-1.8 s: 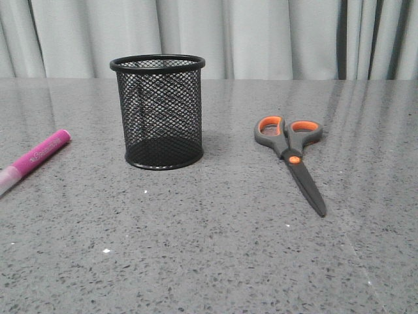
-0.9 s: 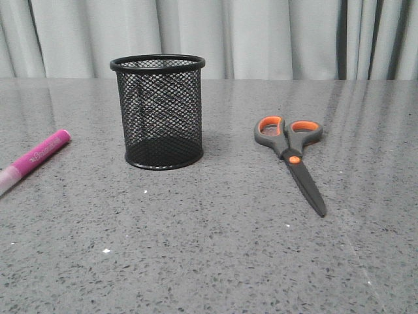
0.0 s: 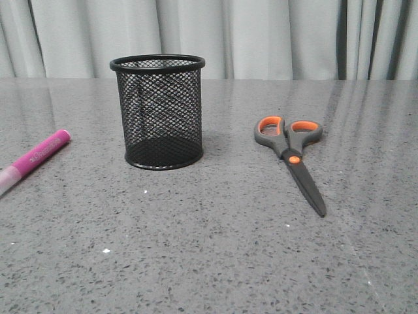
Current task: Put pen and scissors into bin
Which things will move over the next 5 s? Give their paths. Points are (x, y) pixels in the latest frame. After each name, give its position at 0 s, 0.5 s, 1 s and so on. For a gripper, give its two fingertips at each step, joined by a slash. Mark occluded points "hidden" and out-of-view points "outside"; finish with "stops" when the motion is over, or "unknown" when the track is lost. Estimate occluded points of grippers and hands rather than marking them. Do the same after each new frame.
robot's left gripper: outside outside outside outside outside outside outside outside outside (22, 128)/(49, 131) (46, 149)/(72, 153)

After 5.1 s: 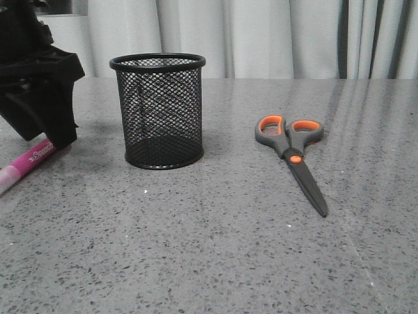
pink pen: (32, 160) (32, 160) (32, 159) (30, 130) (40, 24) (133, 8) (171, 37) (176, 59) (173, 80) (172, 93) (172, 93)
black mesh bin: (161, 111) (161, 111) (161, 111) (161, 111) (161, 111) (161, 111) (161, 111) (161, 111) (166, 109) (170, 107) (170, 107)
robot's left gripper: (46, 152)/(72, 157) (48, 150)/(74, 154) (37, 167)/(65, 169) (51, 164)/(58, 165) outside outside (198, 28)/(206, 27) (200, 59)/(207, 59) (172, 66)/(200, 63) outside outside

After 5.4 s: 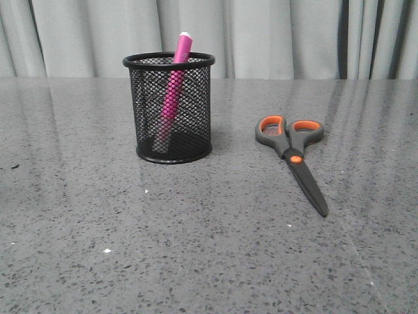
gray and orange scissors: (293, 154) (293, 154) (293, 154) (293, 154) (293, 154) (294, 154) (293, 152) (305, 102) (281, 14) (204, 0) (165, 7)
robot's right gripper: outside outside outside (318, 101)/(362, 94) (280, 137)/(323, 130) (268, 155)/(309, 149) (274, 149)/(298, 146) (288, 101)/(307, 98) outside outside outside

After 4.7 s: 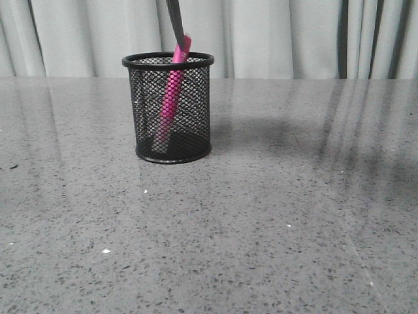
pink pen: (172, 93) (172, 93) (172, 93) (172, 93) (170, 92) (162, 88) stops
gray and orange scissors: (168, 0) (163, 12) (152, 41) (156, 56) (156, 59) (150, 67) stops
robot's right gripper: outside outside (133, 10)/(150, 12) (140, 33)/(157, 35) (142, 34)/(159, 35) (124, 10)/(161, 15) outside outside stops

